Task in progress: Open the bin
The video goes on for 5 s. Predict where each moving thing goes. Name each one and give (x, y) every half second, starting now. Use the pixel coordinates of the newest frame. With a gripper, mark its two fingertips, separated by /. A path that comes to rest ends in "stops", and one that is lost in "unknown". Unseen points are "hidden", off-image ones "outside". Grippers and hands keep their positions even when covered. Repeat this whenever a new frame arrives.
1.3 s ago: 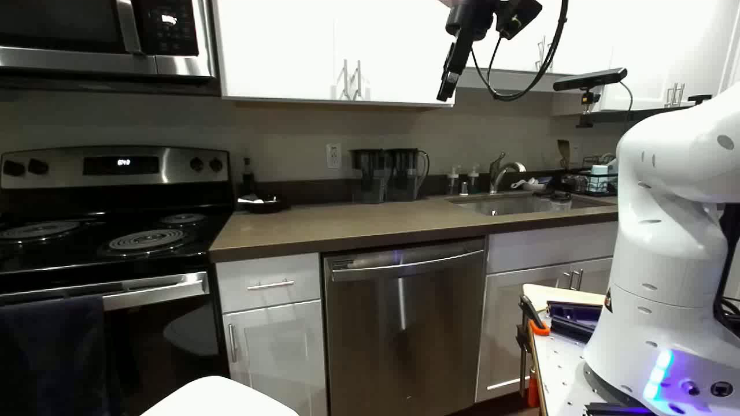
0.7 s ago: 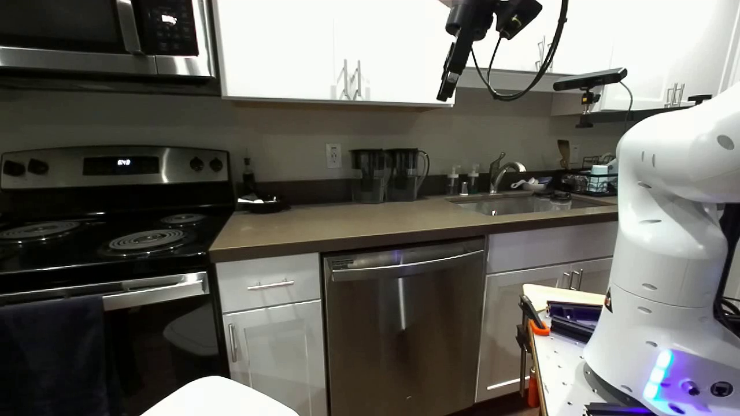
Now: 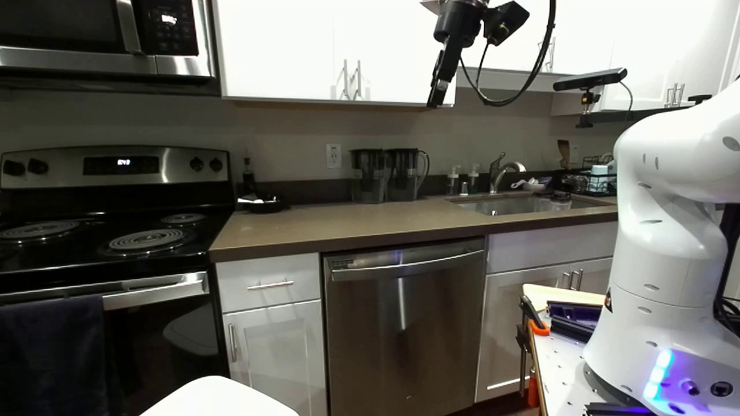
gripper: (432, 109)/(436, 106) (393, 132)/(395, 129) (338, 156)/(326, 153) (271, 191)/(237, 193) (236, 240)/(192, 252) (219, 267)/(174, 283) (202, 282)/(156, 299) (205, 301)/(162, 322) (221, 336)/(182, 361) (227, 354)/(191, 381) (233, 363)/(198, 392)

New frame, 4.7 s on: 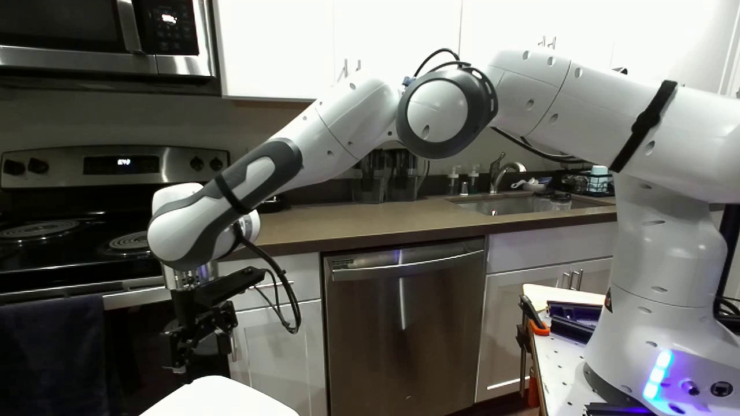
white bin lid: (220, 406) (220, 406) (220, 406) (220, 406) (220, 406) (220, 406) (218, 405) (199, 399) (167, 383) (153, 374) (151, 374)
gripper: (227, 353)/(190, 381) (240, 377)/(207, 409) outside outside outside outside outside outside outside outside outside

